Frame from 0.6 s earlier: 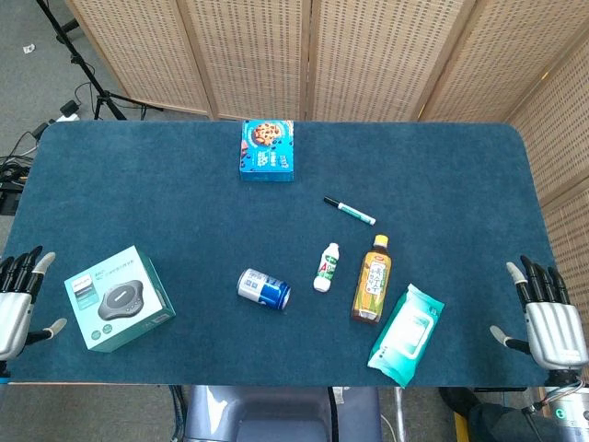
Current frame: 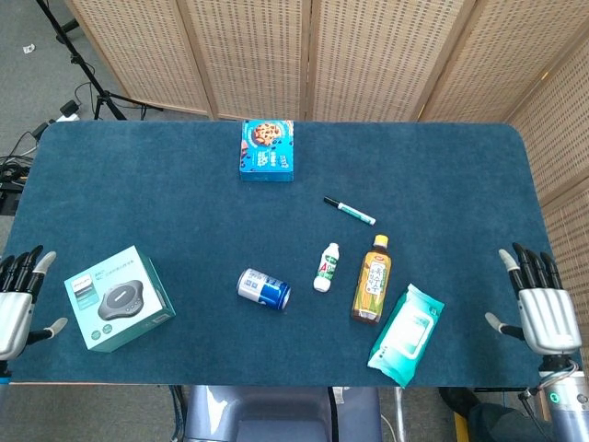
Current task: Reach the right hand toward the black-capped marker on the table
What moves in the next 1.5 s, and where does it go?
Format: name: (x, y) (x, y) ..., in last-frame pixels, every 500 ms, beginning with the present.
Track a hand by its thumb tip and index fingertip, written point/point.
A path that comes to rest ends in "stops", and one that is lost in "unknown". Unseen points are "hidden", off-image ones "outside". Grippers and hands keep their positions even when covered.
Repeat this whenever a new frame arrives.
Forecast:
left robot hand: (65, 320)/(53, 253) (71, 307)/(58, 242) (67, 302)/(52, 238) (68, 303)/(53, 239)
right robot hand: (488, 315)/(502, 251) (433, 231)/(417, 192) (368, 221)/(348, 189) (367, 227)/(354, 207)

